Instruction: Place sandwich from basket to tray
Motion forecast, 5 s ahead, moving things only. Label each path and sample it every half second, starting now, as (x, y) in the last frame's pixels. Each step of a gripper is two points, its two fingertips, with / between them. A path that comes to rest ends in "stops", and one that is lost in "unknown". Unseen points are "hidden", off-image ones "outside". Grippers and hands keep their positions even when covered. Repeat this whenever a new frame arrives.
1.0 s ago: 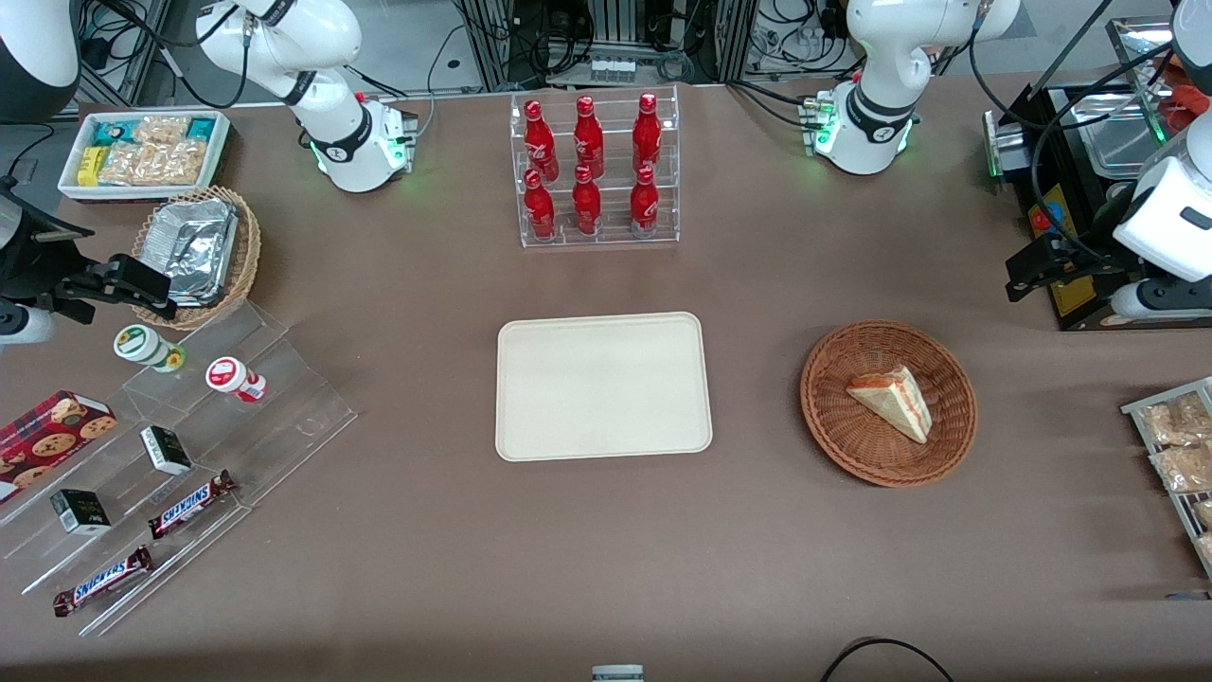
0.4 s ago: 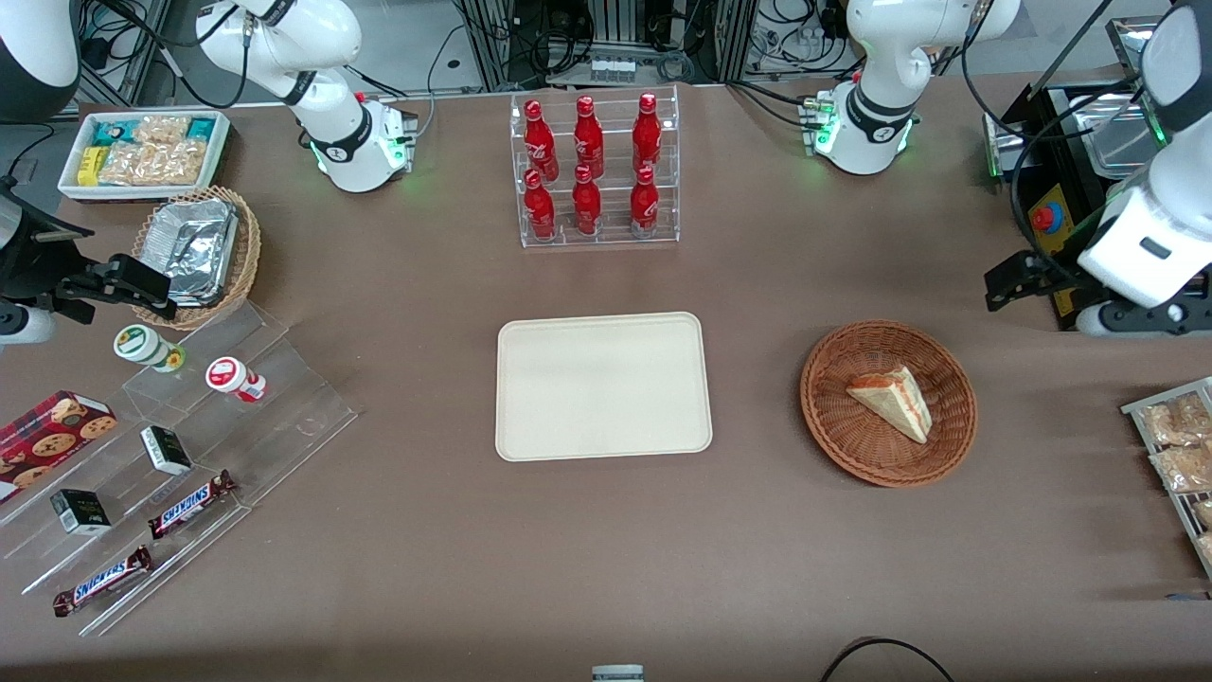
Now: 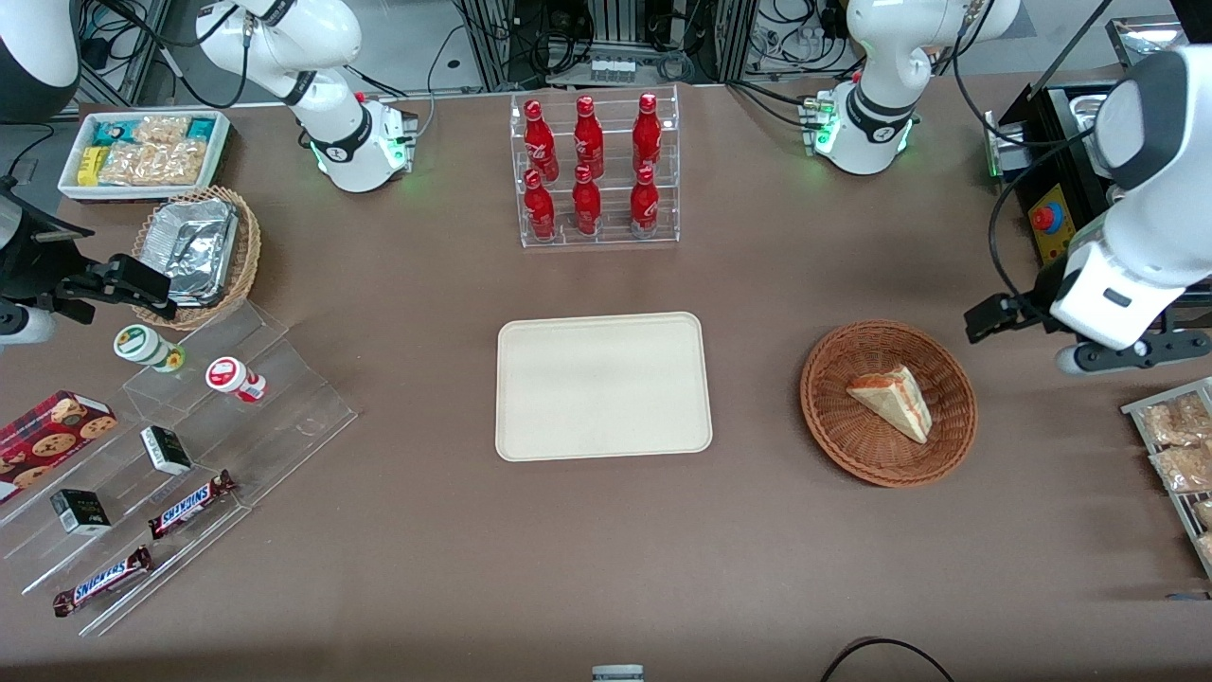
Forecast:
triangular sandwich: (894, 402) (894, 402) (894, 402) (894, 402) (894, 402) (894, 402) (894, 402) (887, 401) (844, 398) (801, 394) (732, 392)
gripper: (972, 337)/(1041, 326) (936, 376)/(988, 351) (912, 396)/(954, 364) (905, 405)/(942, 372) (899, 404)/(934, 370) (884, 404)/(917, 371) (878, 410)/(910, 377) (882, 405)/(898, 387) (890, 393)/(899, 385) (801, 379)/(810, 375) (684, 360)/(693, 358)

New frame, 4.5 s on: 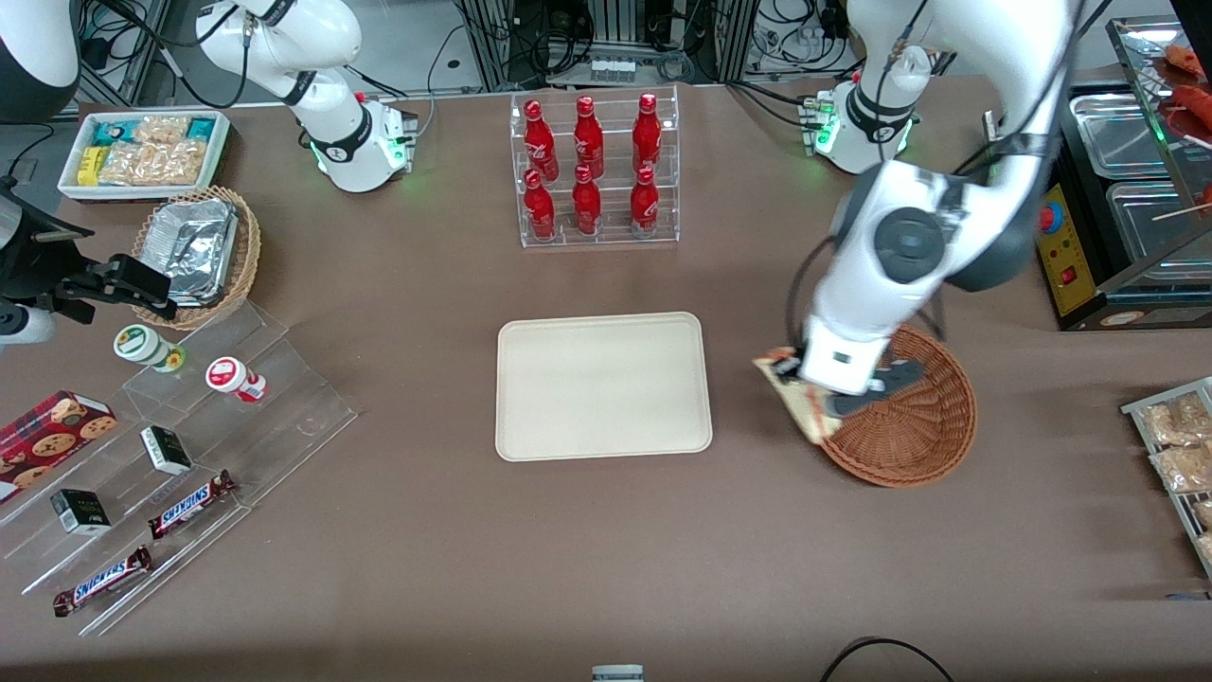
triangular sandwich: (799, 394) (730, 392) (660, 389) (617, 391) stops
gripper: (797, 378)/(806, 374) (681, 360)/(691, 358) (632, 366)/(641, 365) (612, 374)/(621, 374) (609, 377)/(618, 377) (594, 373)/(623, 375) (578, 369)/(629, 371) (632, 363)/(691, 357) (768, 375)/(835, 362) (912, 334)/(988, 327) (1025, 262)/(1105, 263)

